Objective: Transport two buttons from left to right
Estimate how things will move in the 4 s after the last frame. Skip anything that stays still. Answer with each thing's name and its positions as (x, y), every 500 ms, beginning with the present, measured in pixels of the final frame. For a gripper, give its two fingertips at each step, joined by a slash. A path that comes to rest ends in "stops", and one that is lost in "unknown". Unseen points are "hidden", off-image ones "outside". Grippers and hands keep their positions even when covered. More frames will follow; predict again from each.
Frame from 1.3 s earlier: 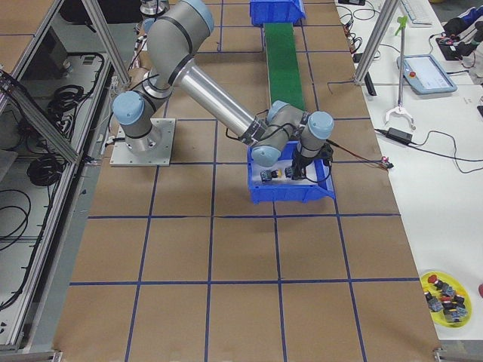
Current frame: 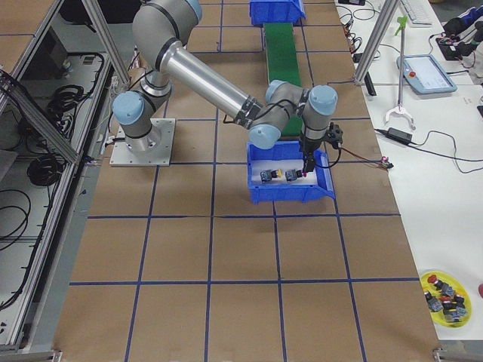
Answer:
robot's right gripper: (302, 151)/(305, 171) (304, 110)/(303, 128) (282, 51)/(283, 67) (263, 45)/(262, 60) (254, 47)/(253, 62) stops

